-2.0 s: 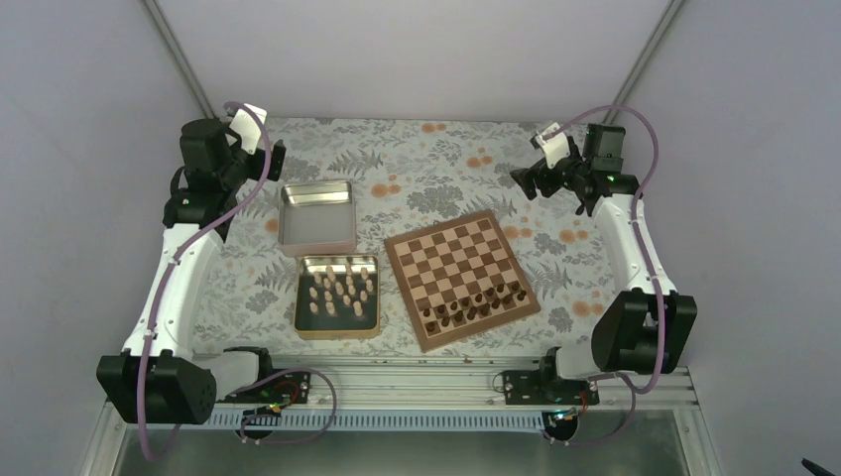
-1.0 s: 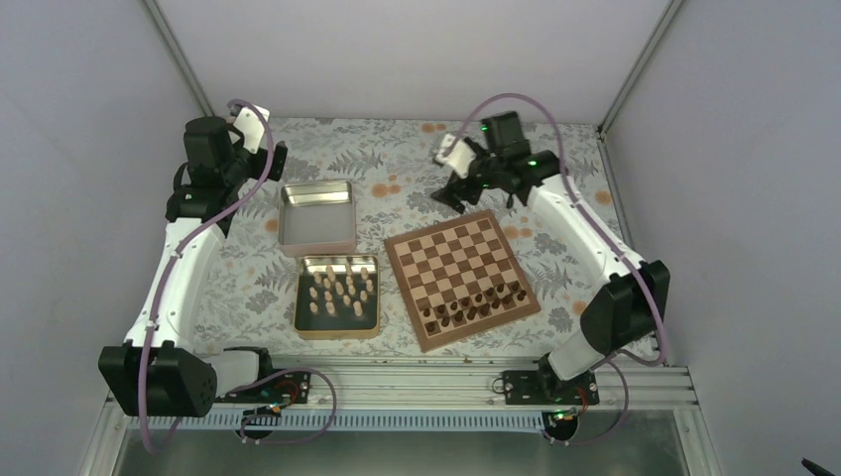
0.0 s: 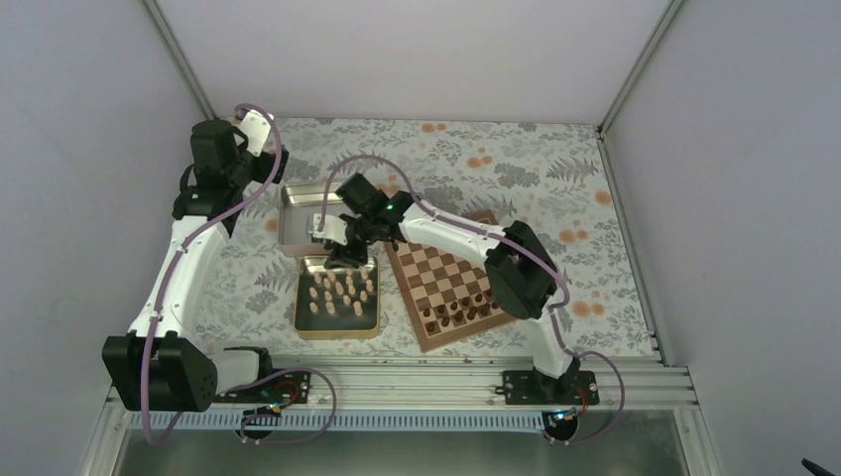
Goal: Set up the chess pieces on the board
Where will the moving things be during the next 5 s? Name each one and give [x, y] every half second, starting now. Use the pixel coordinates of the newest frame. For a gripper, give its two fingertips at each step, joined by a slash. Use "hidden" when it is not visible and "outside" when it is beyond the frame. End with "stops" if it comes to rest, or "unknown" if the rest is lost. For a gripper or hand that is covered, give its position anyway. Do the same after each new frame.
light wooden chess piece: [331, 275] [331, 275] [331, 275] [331, 275] [331, 275] hidden [445, 192] [448, 213] [446, 220] [441, 226] [438, 229]
robot's right gripper: [326, 267]/[327, 250] [323, 276]/[323, 261] [327, 274]/[328, 261] [328, 274]/[329, 267] [325, 261]/[326, 257] [406, 156]/[409, 151] [446, 191]/[448, 188] [450, 214]/[452, 211] [449, 216]/[451, 213] [439, 223]/[442, 219] [438, 224]/[440, 221]

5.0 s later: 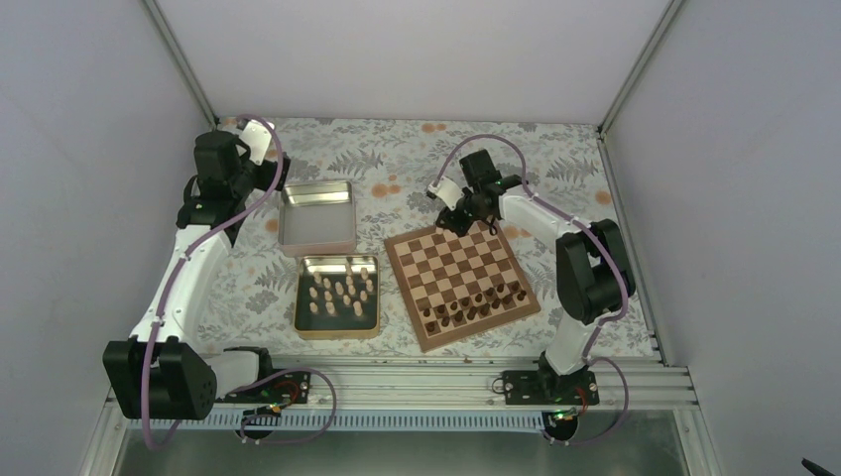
robot's right gripper: [438, 224]/[440, 221] [436, 230]/[438, 226] [435, 231]/[438, 228] [435, 234]/[439, 227] [427, 226]/[433, 214] [361, 267]/[362, 254] [361, 304]/[360, 292] [359, 308]/[358, 296] [357, 310]/[356, 298] [357, 311]/[356, 305] [361, 261]/[362, 255]

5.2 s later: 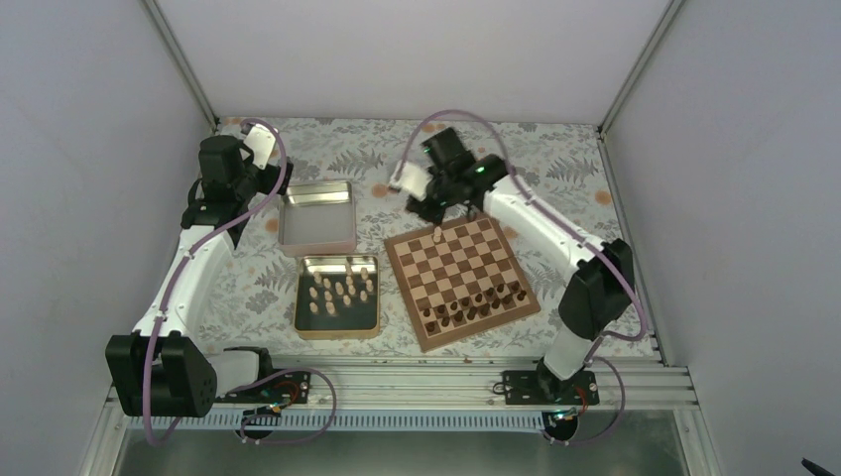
robot's right gripper: [408, 209]/[409, 204] [452, 217]/[455, 213] [450, 229]/[452, 226] [448, 233]/[451, 227] [444, 209]/[451, 198] [339, 233]/[341, 219] [343, 279]/[344, 268] [339, 289]/[339, 278] [338, 289]/[338, 281] [334, 282]/[334, 278] [375, 212]/[376, 207]

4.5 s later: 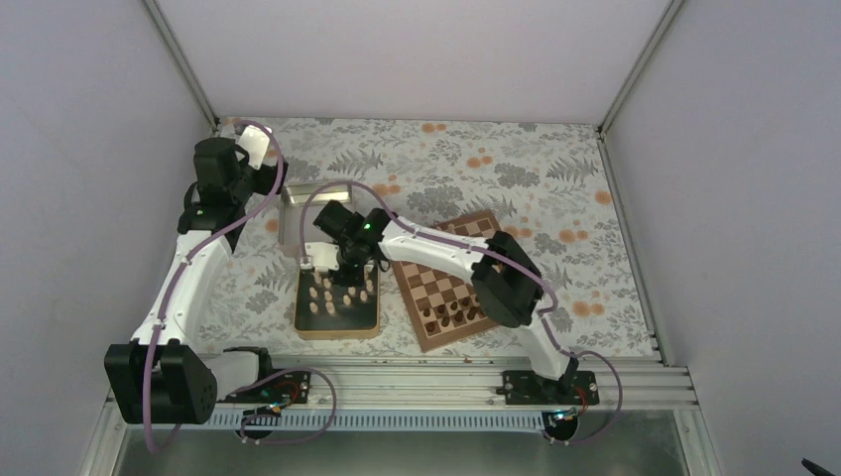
robot's right gripper: [334, 279]/[334, 275] [384, 207]/[386, 203] [420, 223]/[422, 219] [423, 227]/[424, 224] [423, 235]/[424, 231] stops

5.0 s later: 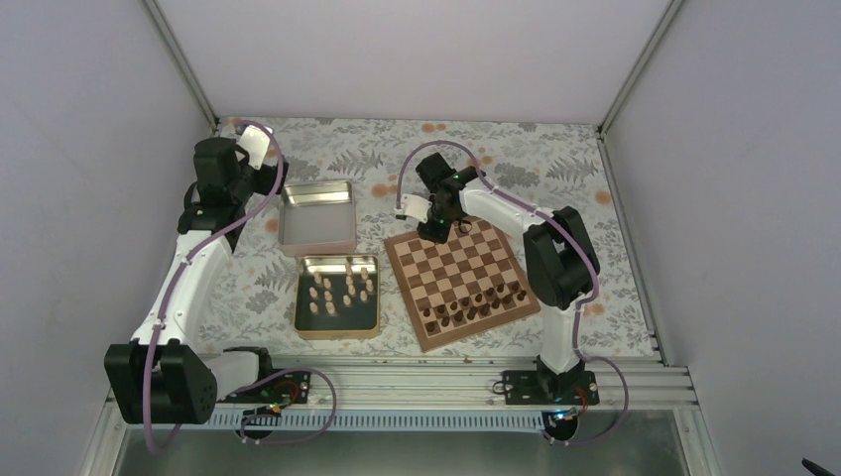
robot's right gripper: [423, 237]/[424, 234] [424, 236]/[425, 233] [423, 235]/[425, 226] [388, 225]/[389, 214] [357, 271]/[357, 261] [366, 273]/[366, 264] [364, 272]/[365, 264] [364, 271]/[364, 267] [367, 237]/[368, 233] [412, 221]/[413, 218] [414, 237]/[415, 233]

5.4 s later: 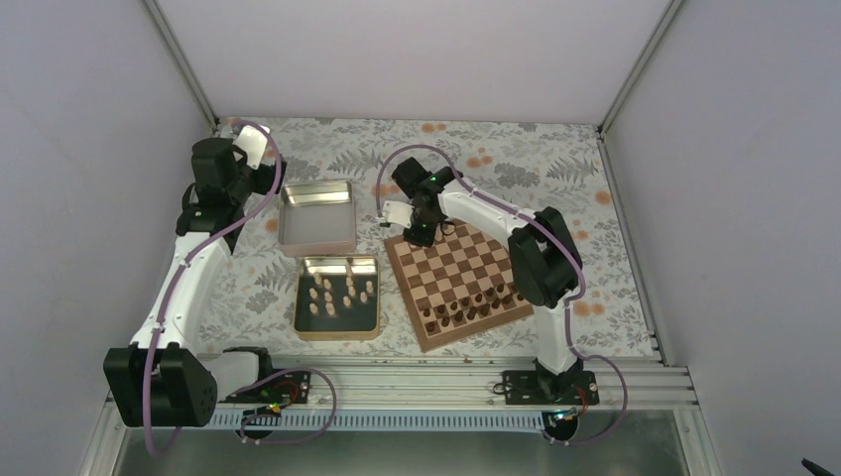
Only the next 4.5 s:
robot's right gripper: [413, 241]/[414, 238] [413, 242]/[414, 236] [408, 233]/[410, 222] [400, 239]/[402, 229] [353, 272]/[353, 261] [347, 274]/[346, 263] [347, 271]/[347, 261] [347, 272]/[347, 262] [345, 278]/[344, 268] [334, 275]/[334, 266]

